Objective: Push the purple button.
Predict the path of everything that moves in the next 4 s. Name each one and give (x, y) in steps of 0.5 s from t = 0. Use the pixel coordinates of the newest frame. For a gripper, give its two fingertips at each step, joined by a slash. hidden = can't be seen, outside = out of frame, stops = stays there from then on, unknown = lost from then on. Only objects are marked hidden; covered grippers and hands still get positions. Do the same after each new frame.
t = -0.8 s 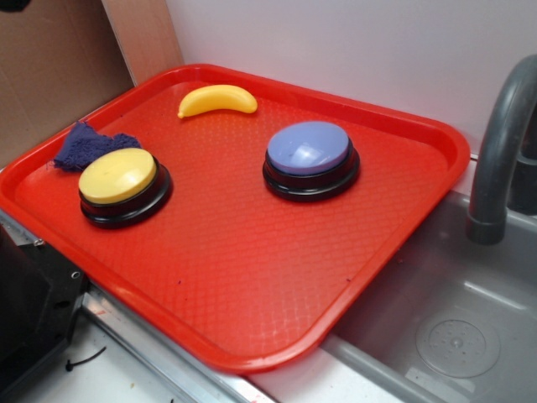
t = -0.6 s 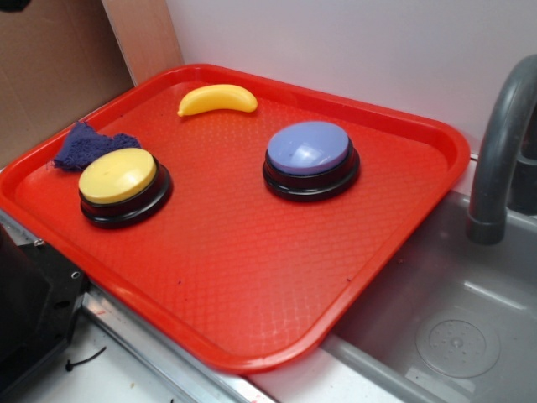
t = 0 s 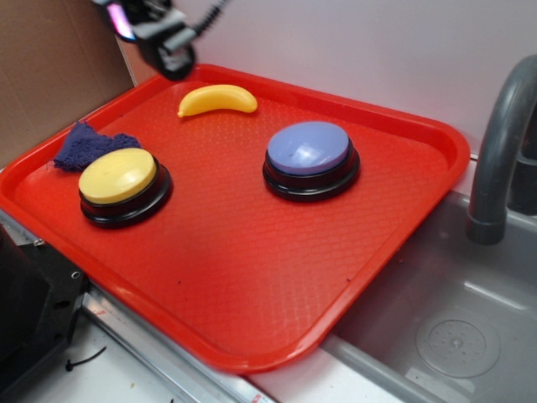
robot's right gripper: (148, 47)/(185, 74) (244, 95)/(279, 126) (245, 95)/(279, 126) (283, 122)/(321, 155) (312, 126)/(351, 155) (300, 130)/(335, 160) (290, 106)/(324, 137) (269, 65)/(305, 95) (255, 56)/(292, 85)

